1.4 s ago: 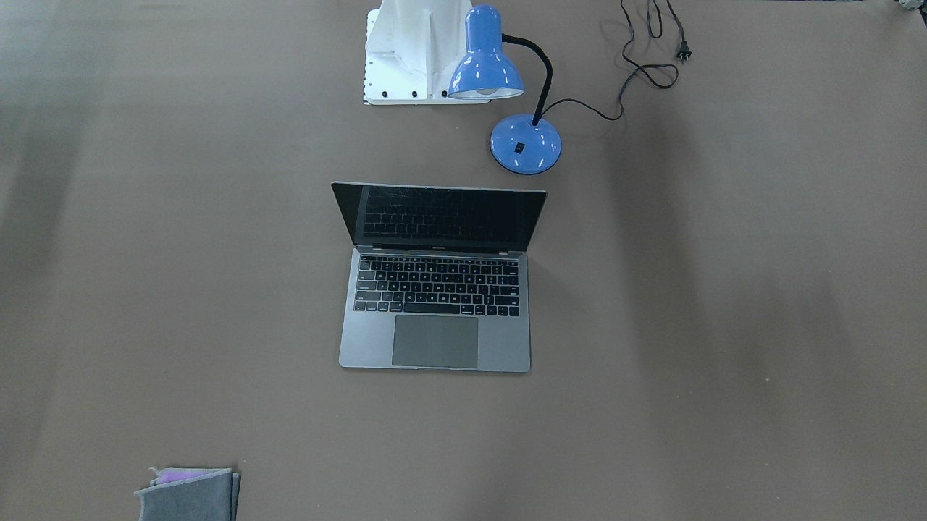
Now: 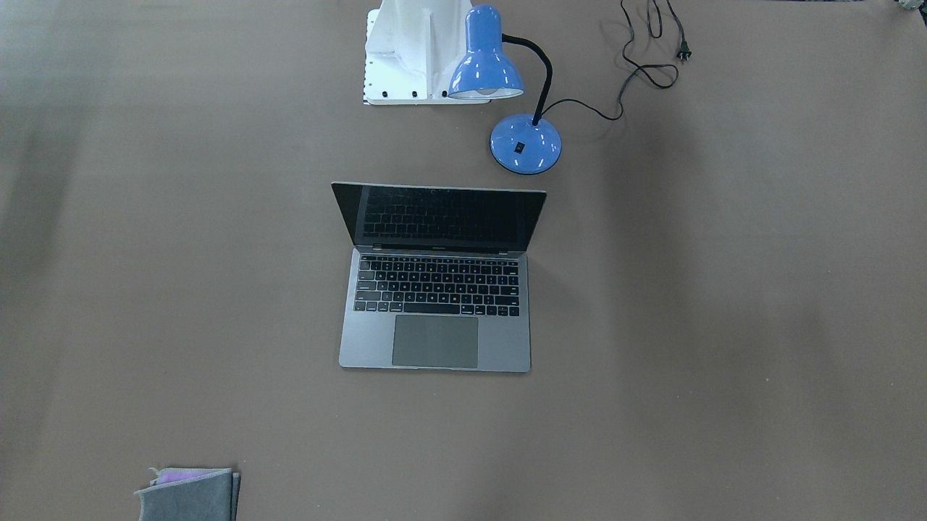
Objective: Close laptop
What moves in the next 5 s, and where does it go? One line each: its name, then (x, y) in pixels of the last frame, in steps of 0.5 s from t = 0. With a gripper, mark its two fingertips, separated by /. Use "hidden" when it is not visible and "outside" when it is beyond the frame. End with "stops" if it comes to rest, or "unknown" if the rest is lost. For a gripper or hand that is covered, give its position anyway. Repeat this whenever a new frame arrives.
robot's left gripper: outside outside outside outside/(901, 205) (797, 244)/(751, 213) (662, 213)/(639, 195) (574, 178)/(574, 178) (524, 174)/(524, 174) (513, 180)/(513, 180) (515, 188)/(515, 188) (518, 204)/(518, 204)
robot's right gripper: outside outside outside outside (115, 197)/(70, 211) (198, 160)/(183, 166) (260, 157)/(260, 157) (318, 163)/(318, 163) (351, 173)/(351, 173) (352, 183)/(352, 183) (349, 203)/(349, 203)

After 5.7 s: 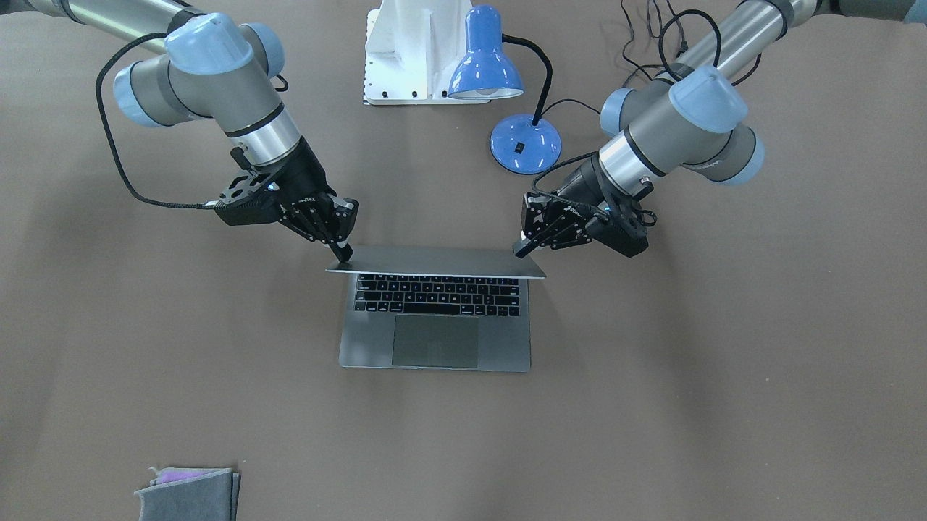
robot's left gripper: (513, 254)/(513, 254) (519, 315)/(519, 315) (523, 329)/(523, 329) (549, 283)/(549, 283) (676, 258)/(671, 256) (835, 255)/(795, 237) outside outside outside outside outside
robot's right gripper: (348, 257)/(348, 257) (345, 295)/(345, 295) (349, 304)/(349, 304) (310, 296)/(309, 296) (194, 292)/(175, 291) (57, 245)/outside outside outside outside outside outside

